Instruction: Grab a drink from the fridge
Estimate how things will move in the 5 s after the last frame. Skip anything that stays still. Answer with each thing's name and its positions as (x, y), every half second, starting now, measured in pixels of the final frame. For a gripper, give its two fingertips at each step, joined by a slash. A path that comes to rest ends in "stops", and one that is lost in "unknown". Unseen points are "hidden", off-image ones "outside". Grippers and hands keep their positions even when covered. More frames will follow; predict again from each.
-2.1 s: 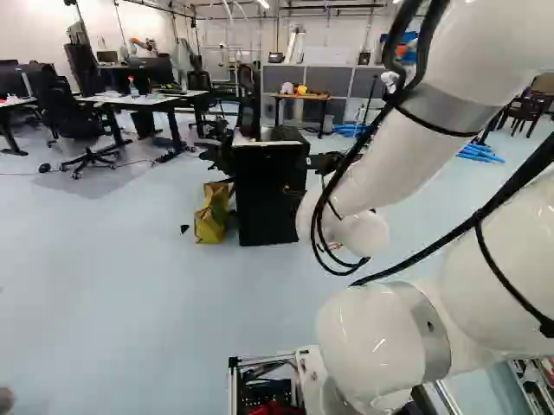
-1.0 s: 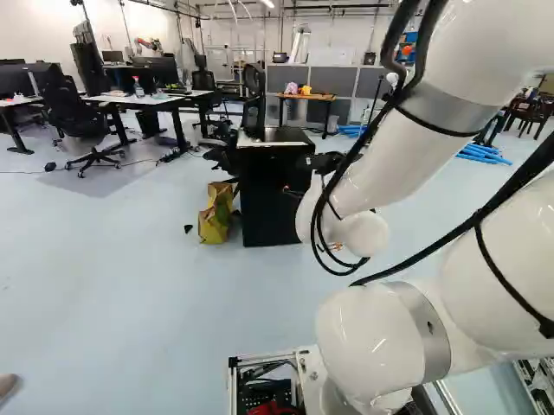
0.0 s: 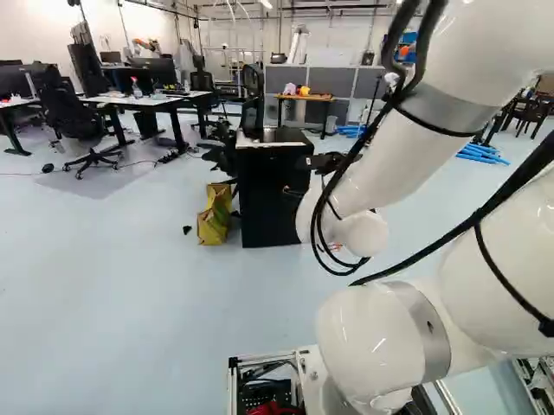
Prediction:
black mini fridge door: (274, 196) (276, 198) (279, 199) (283, 201) (287, 203) (291, 205) (295, 207) (297, 211) (299, 213) (302, 215) (306, 217)

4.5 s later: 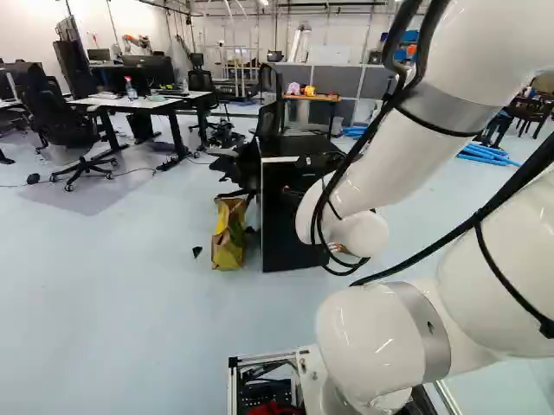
black mini fridge door: (302, 215) (306, 217) (310, 218) (313, 220) (315, 222) stops
robot's right gripper: (286, 189)/(324, 187) (286, 189)/(324, 187) (286, 189)/(324, 187) (286, 189)/(324, 187) (286, 189)/(324, 187) (286, 189)/(324, 187) (285, 187)/(322, 186) (279, 181)/(316, 182) (275, 176)/(311, 179) (272, 172)/(307, 177) (271, 171)/(305, 177)

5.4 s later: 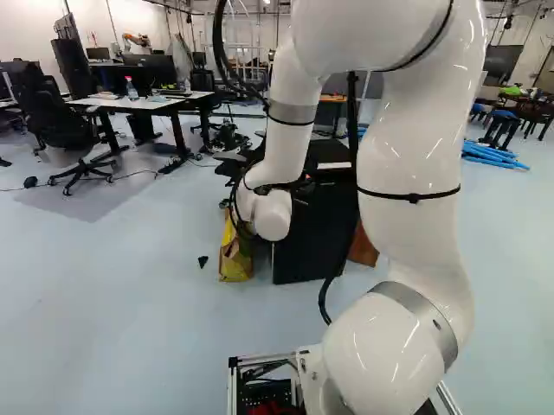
robot's right gripper: (272, 171)/(306, 177) (273, 175)/(306, 182) (273, 181)/(305, 189) (270, 178)/(301, 187) (272, 176)/(302, 187) (274, 177)/(303, 188) (274, 178)/(302, 190) (274, 177)/(301, 189) (275, 177)/(302, 189) (279, 177)/(305, 191) (281, 178)/(307, 192)

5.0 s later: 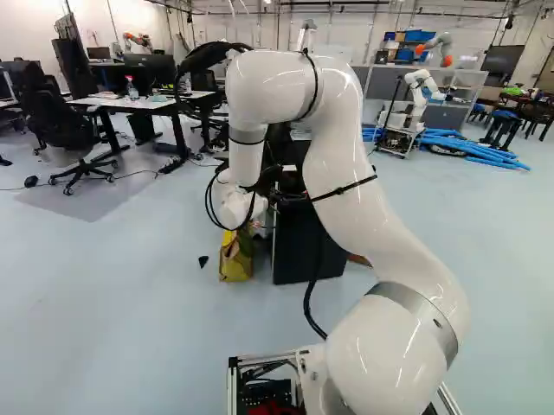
black mini fridge door: (317, 223) (319, 228) (319, 229) (320, 231) (321, 232) (323, 235) (325, 239) (329, 244) (335, 248) (343, 252) (351, 255)
robot's right gripper: (281, 178)/(307, 192) (282, 180)/(308, 195) (282, 184)/(308, 199) (286, 182)/(313, 198) (290, 183)/(316, 200) (296, 187)/(322, 206) (302, 193)/(328, 213) (310, 199)/(336, 221) (321, 206)/(346, 232) (335, 213)/(358, 242) (343, 216)/(364, 247)

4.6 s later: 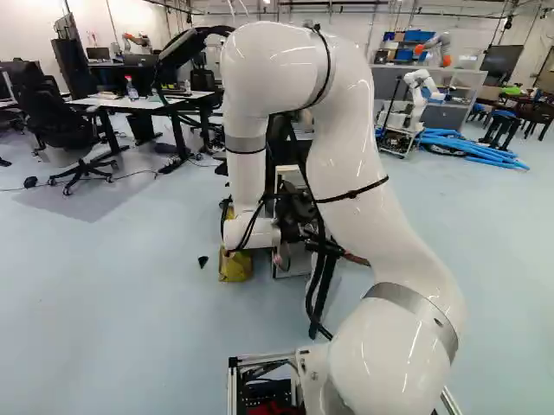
black mini fridge door: (345, 253) (352, 255) (359, 257) (368, 258) (377, 258) (386, 258) (394, 257) (401, 254) (406, 252) (410, 250) (413, 248)
robot's right gripper: (337, 214)/(359, 243) (345, 216)/(364, 248) (356, 217)/(370, 251) (367, 216)/(377, 250) (380, 216)/(384, 249) (392, 215)/(390, 248) (405, 214)/(398, 246) (417, 214)/(406, 245) (426, 216)/(411, 244) (438, 215)/(418, 243) (447, 211)/(428, 239)

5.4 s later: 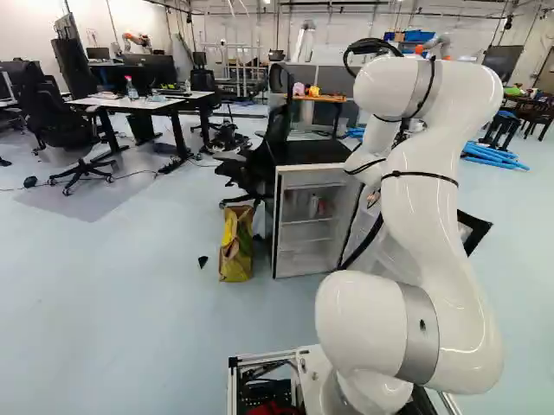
robot's right gripper: (447, 210)/(433, 240) (448, 211)/(444, 243) (442, 202)/(454, 236) (427, 194)/(453, 225) (406, 189)/(440, 214) (381, 186)/(420, 206) (356, 183)/(396, 197) (332, 186)/(370, 193) (310, 195)/(345, 198) (300, 204)/(333, 205) (299, 209)/(331, 210)

